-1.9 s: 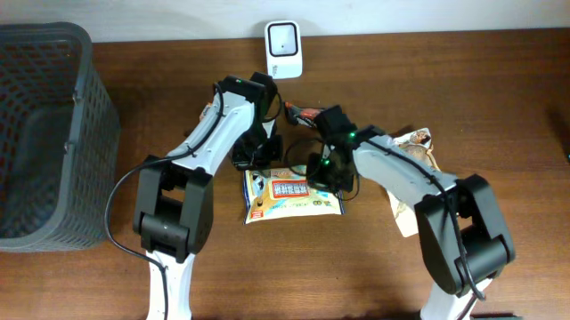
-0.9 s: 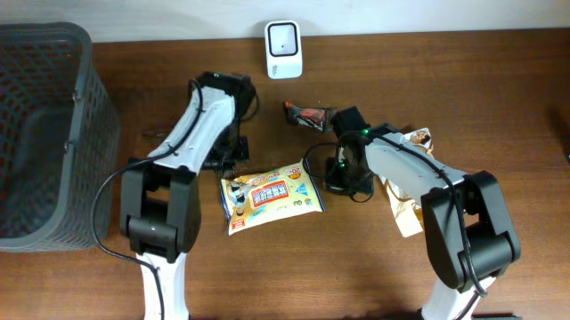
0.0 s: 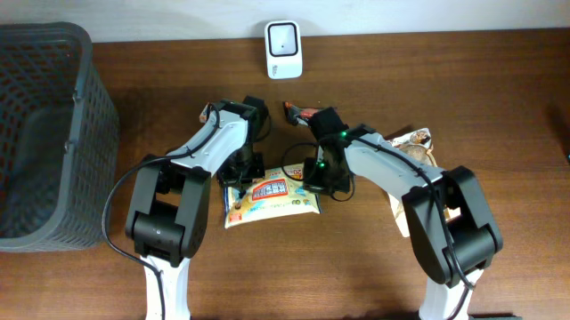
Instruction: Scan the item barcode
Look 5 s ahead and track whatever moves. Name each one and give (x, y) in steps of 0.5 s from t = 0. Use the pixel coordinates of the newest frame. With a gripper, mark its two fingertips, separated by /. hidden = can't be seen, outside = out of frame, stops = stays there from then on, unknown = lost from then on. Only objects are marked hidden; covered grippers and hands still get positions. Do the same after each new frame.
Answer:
yellow wipes packet: (271, 195) (263, 192) (255, 190) (255, 189) (277, 188) (297, 187) (297, 187) (296, 185) (289, 179) (310, 130) (312, 74)
robot's left gripper: (242, 191)/(242, 191) (209, 171)/(209, 171) (188, 144)/(228, 134) (170, 147)/(210, 132) stops
robot's right gripper: (313, 190)/(313, 190) (328, 192)/(328, 192) (279, 169)/(279, 169) (284, 187)/(284, 187) (331, 181)/(331, 181) (302, 155)/(342, 163) (295, 175)/(309, 143) (299, 200)/(298, 169) (290, 177)/(290, 177) (296, 127)/(296, 127) (308, 82)/(309, 82)

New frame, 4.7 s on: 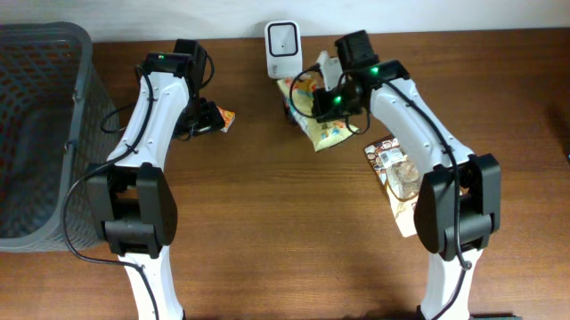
yellow wipes packet: (319, 111) (307, 50) (300, 51) (305, 55) (410, 58) (528, 125) (538, 156) (536, 156) (536, 156) (536, 156) hidden
robot's right gripper: (314, 111)/(314, 111) (308, 51)/(308, 51) (302, 53)/(302, 54) (293, 57)/(293, 57) (435, 38)/(436, 38) (541, 126)/(541, 126) (532, 122)/(551, 141) (423, 108)/(458, 125) (379, 160)/(421, 165) (374, 163)/(420, 166) (421, 145)/(459, 161)

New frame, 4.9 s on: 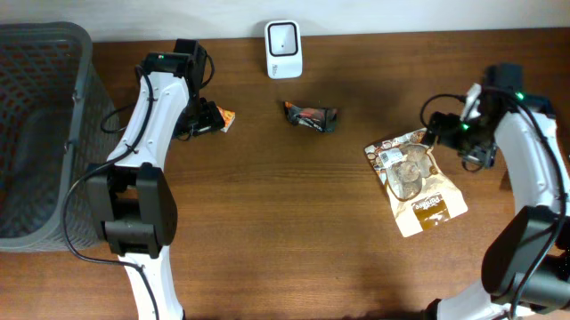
beige and brown pouch: (415, 182) (412, 183) (406, 181) (401, 180) (419, 173) (403, 197) (414, 185) (426, 173) (397, 187) (386, 193) (383, 186)
robot's right gripper: (421, 140)/(461, 155) (416, 170)/(437, 179) (419, 173)/(445, 185) (420, 181)/(421, 181) (437, 168)/(437, 168) (407, 179)/(407, 179) (393, 183)/(393, 183) (429, 166)/(429, 166) (341, 186)/(368, 188) (361, 163)/(404, 166) (366, 189)/(399, 190)

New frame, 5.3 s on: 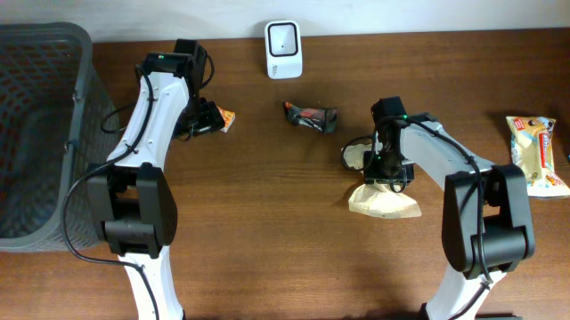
beige and brown pouch: (381, 182) (375, 177) (371, 174) (371, 165) (370, 157) (351, 103) (321, 35) (294, 43) (300, 47) (303, 55) (306, 49)
robot's right gripper: (370, 181)/(390, 182) (374, 157)/(379, 157) (361, 158)/(391, 161) (360, 169)/(386, 173) (371, 167)/(373, 167) (366, 146)/(366, 146) (317, 21)/(318, 21) (293, 49)/(293, 49) (298, 58)/(298, 58) (302, 65)/(303, 65) (296, 31)/(296, 31)

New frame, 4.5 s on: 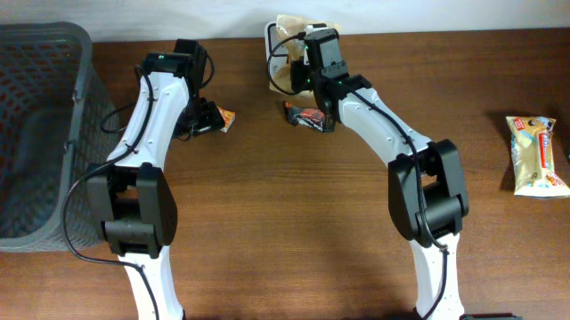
beige and brown pouch: (303, 55) (307, 49) (310, 42) (351, 47) (510, 93) (546, 124) (528, 113) (512, 87) (509, 78) stops
robot's right gripper: (303, 65)/(303, 65) (295, 30)/(296, 30) (288, 36)/(288, 36) (346, 31)/(347, 31) (530, 99)/(531, 99) (550, 121)/(557, 129) (519, 97)/(538, 124) (531, 52)/(559, 90) (356, 75)/(392, 70) (299, 108)/(316, 90) (300, 115)/(313, 98)

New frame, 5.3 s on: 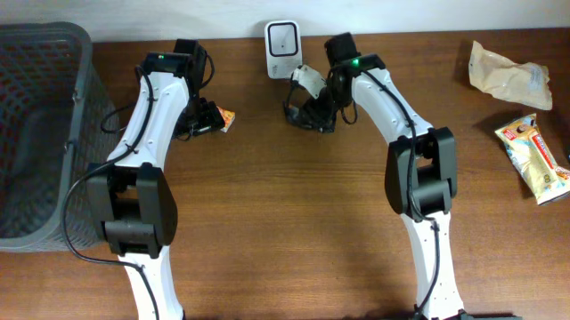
black and red snack wrapper: (311, 116) (308, 131) (313, 127) (311, 123) (309, 119) (306, 118) (306, 118) (306, 110) (291, 47) (289, 23) hidden
robot's right gripper: (302, 121)/(313, 107) (299, 134)/(316, 122) (306, 127)/(319, 119) (306, 114)/(313, 111) (300, 81)/(313, 79) (303, 117)/(318, 116) (304, 117)/(316, 116) (309, 107)/(310, 107) (294, 47)/(294, 47) (299, 26)/(299, 25) (350, 35)/(350, 35)

